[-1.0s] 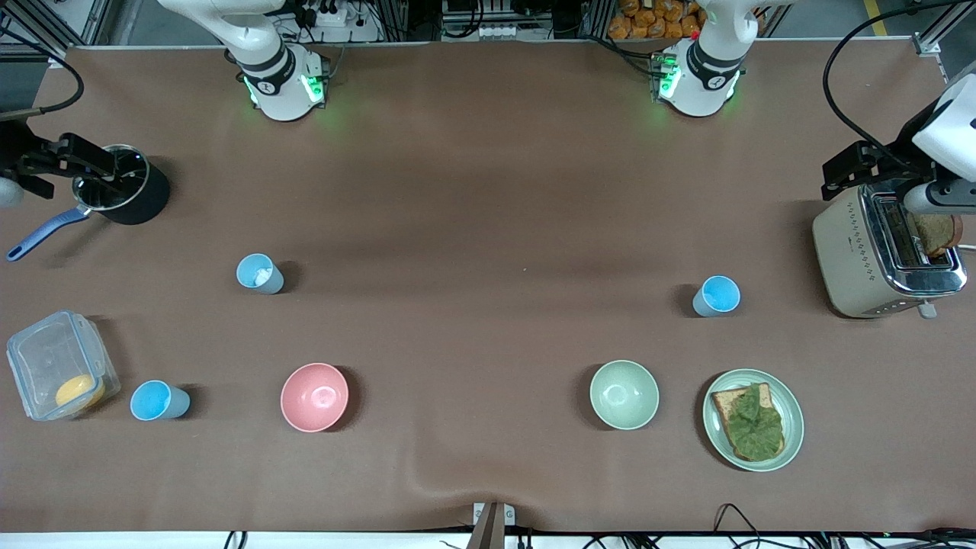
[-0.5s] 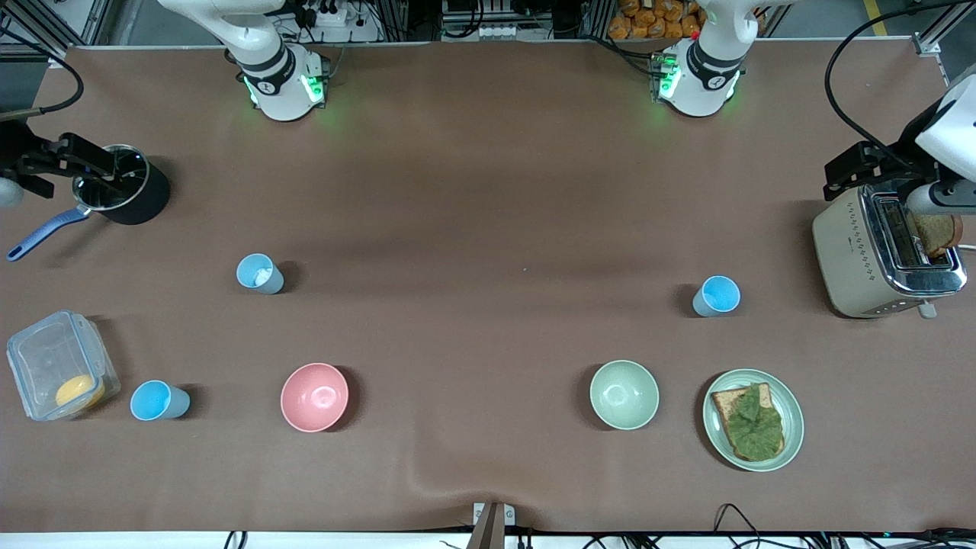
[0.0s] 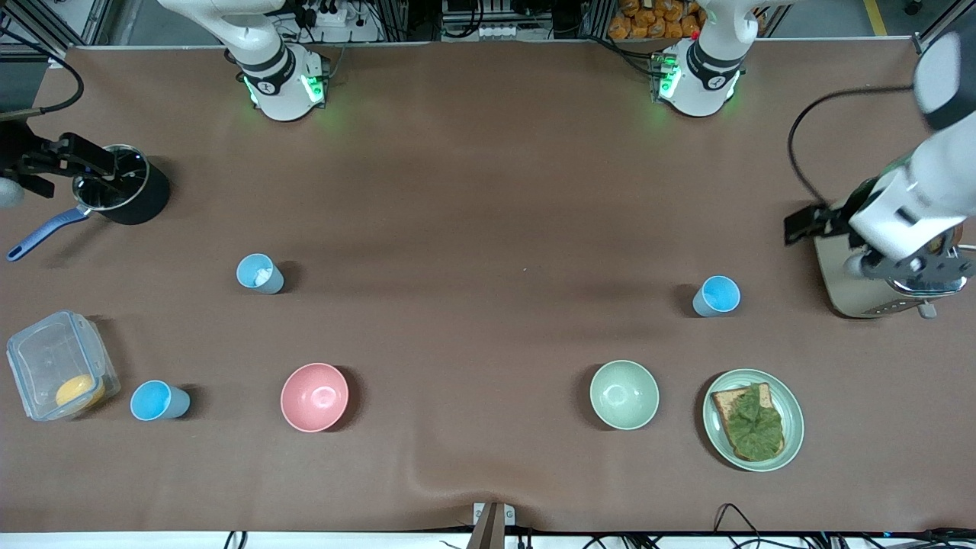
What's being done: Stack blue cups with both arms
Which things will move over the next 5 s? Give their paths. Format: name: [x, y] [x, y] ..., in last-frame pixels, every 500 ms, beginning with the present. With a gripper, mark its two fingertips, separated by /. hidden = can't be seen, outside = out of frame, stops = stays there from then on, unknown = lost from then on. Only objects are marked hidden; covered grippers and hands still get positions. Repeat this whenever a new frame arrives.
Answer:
blue cup: [717, 296] [717, 296] [717, 296] [717, 296] [716, 296] [716, 296] [717, 302] [720, 311] [725, 313] [734, 293] [754, 272]
robot's left gripper: [790, 239]/[848, 241] [753, 268]/[805, 268] [719, 283]/[764, 284] [709, 292]/[752, 293] [726, 295]/[769, 295] [713, 299]/[754, 299] [718, 303]/[740, 303] [735, 313]/[737, 313] [729, 325]/[731, 325] [727, 303]/[729, 303] [770, 277]/[772, 277]
robot's right gripper: [55, 191]/[119, 184] [56, 191]/[119, 184] [56, 191]/[119, 184] [51, 191]/[115, 184] [42, 191]/[105, 186] [91, 225]/[146, 221] [160, 254]/[207, 249] [196, 258]/[239, 254] [210, 272]/[251, 269] [216, 278]/[253, 276] [241, 275]/[247, 274]

